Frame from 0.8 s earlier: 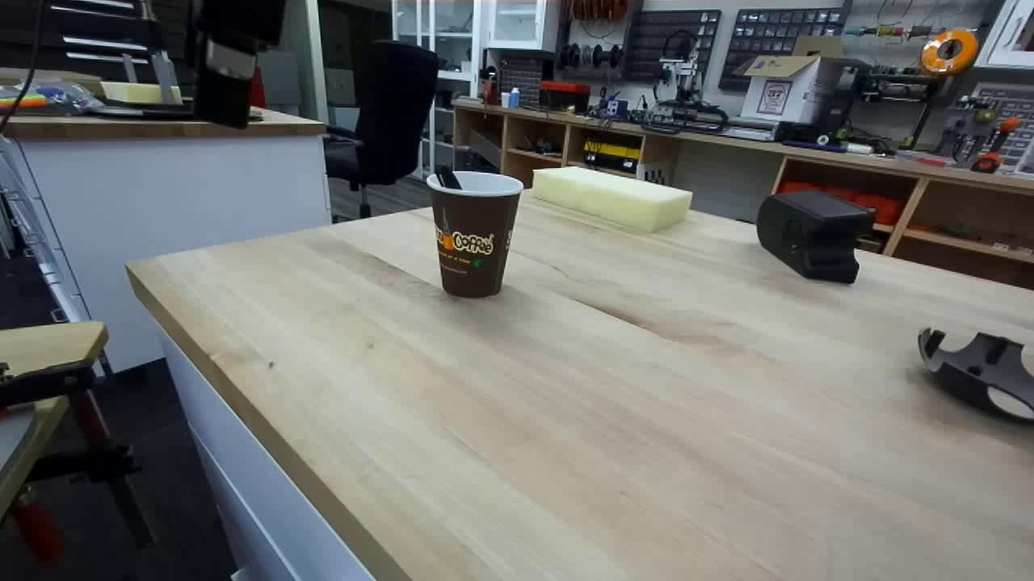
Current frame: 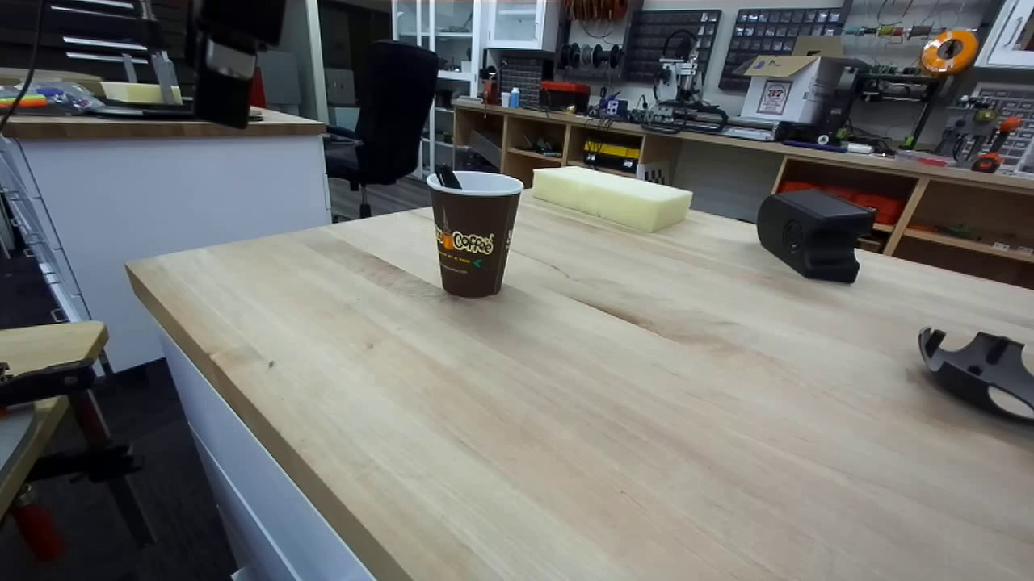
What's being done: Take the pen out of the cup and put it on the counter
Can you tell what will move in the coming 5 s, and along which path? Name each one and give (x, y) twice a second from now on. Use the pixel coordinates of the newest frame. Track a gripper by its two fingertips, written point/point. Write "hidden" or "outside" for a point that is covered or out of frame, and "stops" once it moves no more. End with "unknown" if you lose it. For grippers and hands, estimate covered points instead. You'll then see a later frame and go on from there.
black and gray marker pen: (467, 228) (467, 228) (467, 228) (467, 228) (467, 228) (466, 224) (466, 221) (465, 218) (462, 208) (462, 187) (478, 156)
black robot gripper: (208, 119)/(231, 127) (251, 94)/(297, 90) (302, 89)/(367, 83) (368, 115)/(443, 121) (433, 140)/(520, 158) (435, 153)/(497, 167) (436, 165)/(474, 176) (437, 176)/(452, 184) (430, 163)/(444, 168) (428, 136)/(442, 141) (443, 106)/(460, 110)

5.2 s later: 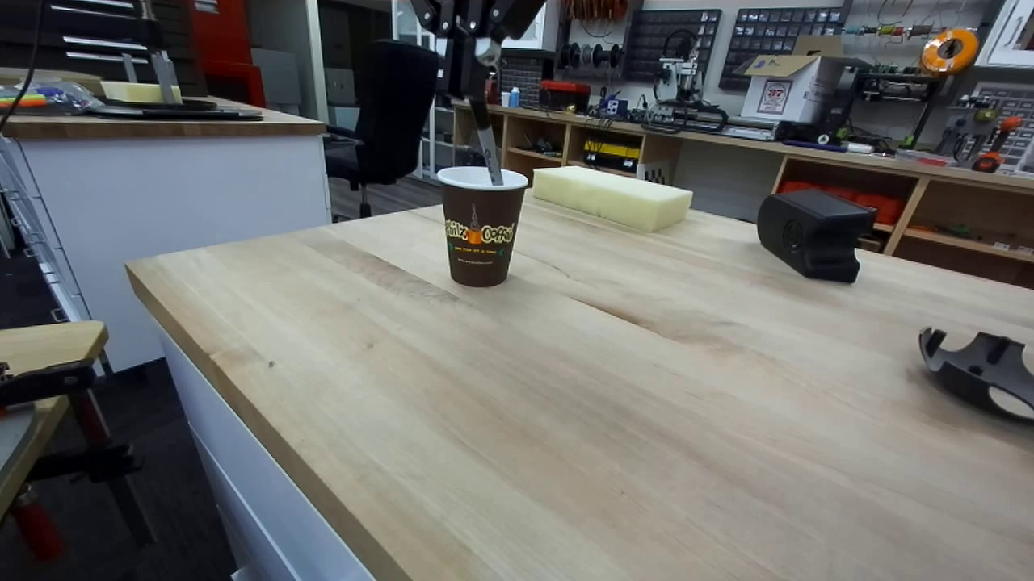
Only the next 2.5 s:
black and gray marker pen: (488, 144) (517, 79) (542, 78) (558, 148) (495, 240) (433, 333)
black robot gripper: (452, 95)/(470, 98) (471, 18)/(493, 16) (487, 19)/(512, 18) (502, 79)/(535, 71) (478, 92)/(538, 72) (454, 105)/(540, 74)

